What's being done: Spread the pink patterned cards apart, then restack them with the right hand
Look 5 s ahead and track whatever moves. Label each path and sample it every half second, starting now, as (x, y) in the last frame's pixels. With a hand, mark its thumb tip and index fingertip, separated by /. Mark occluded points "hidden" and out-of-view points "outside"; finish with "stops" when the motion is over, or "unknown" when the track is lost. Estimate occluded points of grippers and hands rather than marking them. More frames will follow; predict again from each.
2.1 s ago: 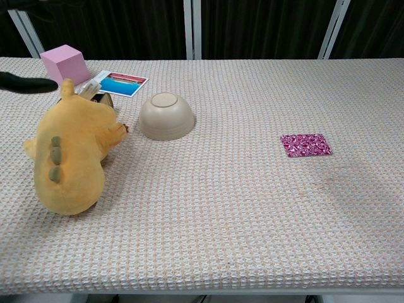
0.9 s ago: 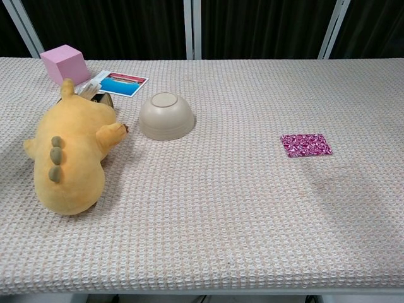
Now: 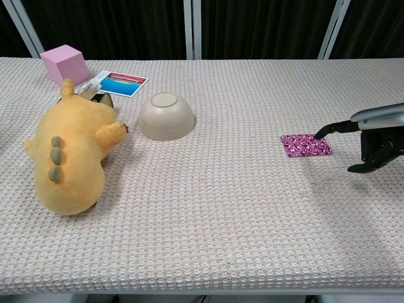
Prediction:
pink patterned card: (306, 145) (306, 145) (318, 146) (352, 148) (374, 151) stops
pink patterned card: (306, 145) (306, 145) (307, 145) (308, 145) (308, 145) (308, 145) (306, 141) (300, 130) (291, 120) stops
right robot hand: (349, 169)/(316, 137) (336, 169)/(306, 140) (350, 175)/(318, 145) (384, 177)/(350, 148) (396, 177)/(365, 148) (357, 167)/(323, 140) (340, 164)/(308, 139) (328, 152)/(300, 130) (317, 137)/(293, 116) (332, 121)/(306, 90) (366, 112)/(337, 54)

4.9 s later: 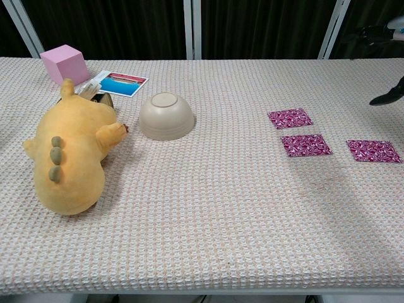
pink patterned card: (306, 145) (306, 145) (306, 145) (306, 145) (306, 145) (309, 141) (331, 134) (372, 146) (371, 147) (369, 150) (369, 150)
right robot hand: (371, 103)/(342, 42) (347, 148)/(317, 99) (325, 153)/(305, 120) (320, 157)/(303, 129) (318, 157)/(303, 133) (322, 151)/(311, 130) (347, 145)/(335, 124) (388, 155)/(375, 135) (385, 158)/(370, 135) (376, 145)/(359, 119) (348, 125)/(332, 97)

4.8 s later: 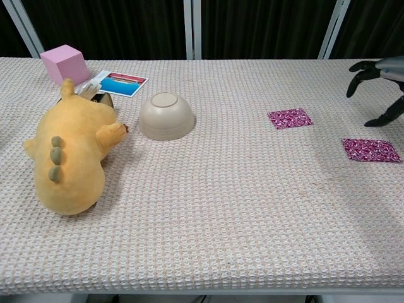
pink patterned card: (290, 119) (290, 119) (290, 119) (289, 118) (292, 117) (297, 116) (328, 125) (360, 141) (371, 144) (370, 146) (369, 148)
right robot hand: (365, 124)/(348, 96) (323, 126)/(307, 99) (297, 128)/(282, 102) (295, 129)/(284, 109) (299, 127)/(289, 108) (303, 125)/(294, 106) (337, 136)/(326, 116) (370, 151)/(358, 130) (380, 155)/(368, 133) stops

